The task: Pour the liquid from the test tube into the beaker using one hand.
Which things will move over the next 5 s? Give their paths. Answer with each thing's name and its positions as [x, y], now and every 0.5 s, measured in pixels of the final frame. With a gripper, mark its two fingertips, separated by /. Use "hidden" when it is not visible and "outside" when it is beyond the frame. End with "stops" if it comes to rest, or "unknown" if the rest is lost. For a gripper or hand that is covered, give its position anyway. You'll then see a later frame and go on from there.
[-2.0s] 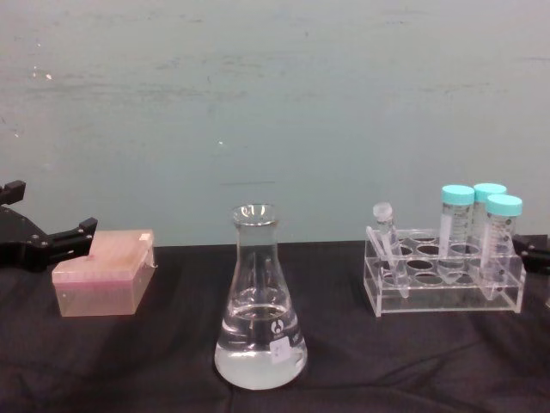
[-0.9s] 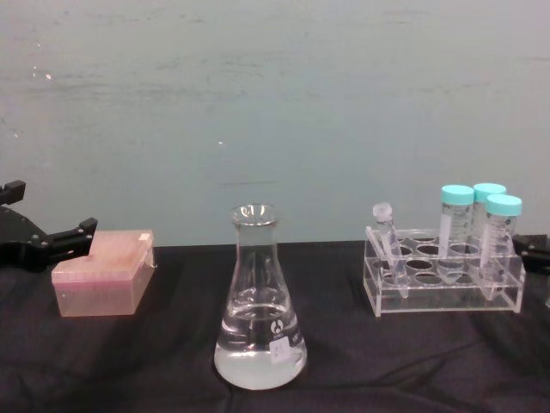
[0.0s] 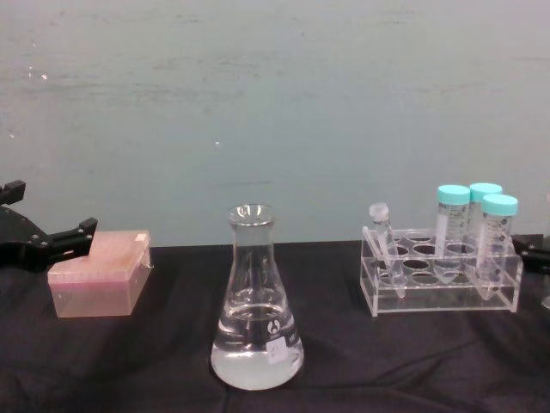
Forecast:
right gripper: [515, 242]/[548, 196] [515, 242]/[548, 196] [475, 231]/[528, 184] [435, 224]/[492, 177] [394, 220]/[448, 175] [353, 216]/[403, 172] [348, 231]/[397, 187] [354, 245]/[402, 202] [354, 244]/[399, 205] [363, 234]/[394, 212] [368, 230]/[393, 215]

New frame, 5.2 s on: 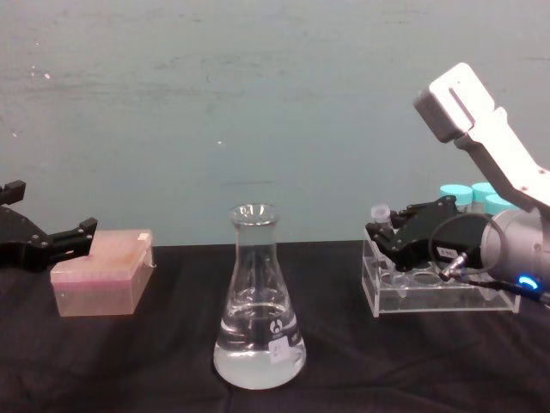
small clear test tube: [391, 250] [391, 242] [384, 217] [365, 177] [331, 173] [309, 170] [304, 168] [298, 168] [296, 170] stops
right gripper: [370, 229]/[392, 216] [372, 220]/[394, 208] [367, 195]/[390, 185] [348, 154]/[372, 143] [309, 157]/[331, 139] [283, 161]/[301, 139] [276, 168]/[287, 144] [269, 176]/[274, 151] [266, 182]/[269, 157] [268, 184]/[268, 159] [269, 188]/[268, 161]

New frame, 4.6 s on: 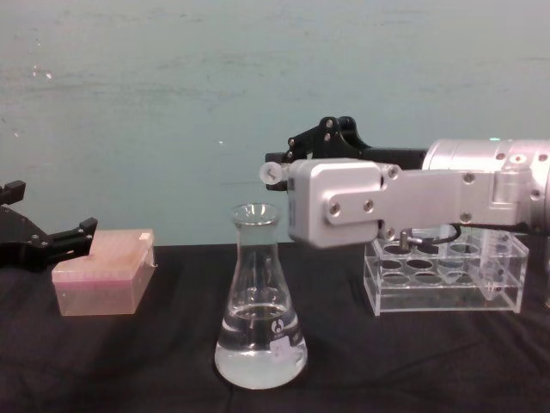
small clear test tube: [296, 170] [296, 172] [293, 173] [291, 172] [291, 171] [290, 172] [287, 175] [285, 176] [288, 170] [311, 150] [359, 152]
right gripper: [268, 185]/[268, 159] [270, 188]/[268, 162] [269, 190]/[265, 163] [269, 190]/[264, 162] [270, 191]/[264, 164] [270, 193]/[263, 167] [267, 195]/[259, 168] [265, 195]/[256, 169] [265, 187]/[259, 161] [284, 147]/[296, 124] [337, 130]/[362, 117]

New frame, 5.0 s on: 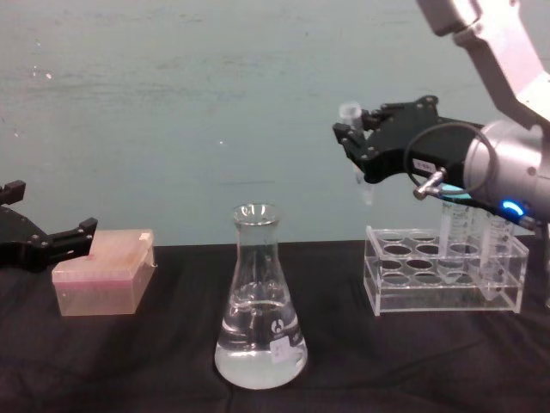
small clear test tube: [359, 152] [389, 165] [396, 179] [401, 192] [398, 203] [396, 214] [394, 223] [391, 230] [390, 236] [391, 242] [392, 248]
right gripper: [337, 130]/[362, 117] [374, 138]/[400, 131] [383, 151]/[409, 145] [390, 163]/[415, 159] [386, 174]/[411, 170] [384, 184]/[409, 179] [382, 194]/[407, 188] [379, 201]/[404, 195] [373, 206]/[403, 198] [364, 208]/[408, 196] [355, 210]/[413, 193]

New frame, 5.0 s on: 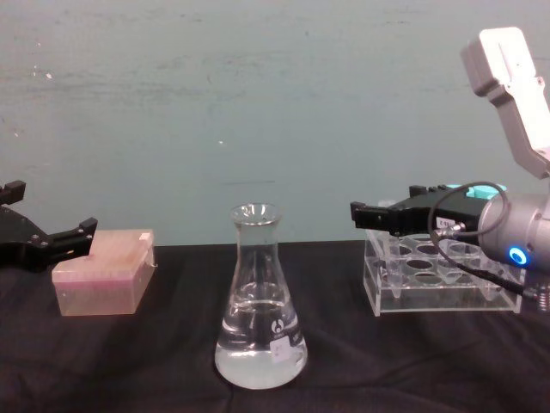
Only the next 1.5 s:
right gripper: [355, 210]/[413, 193] [367, 213]/[427, 194] [379, 217]/[442, 195] [388, 219]/[453, 196]

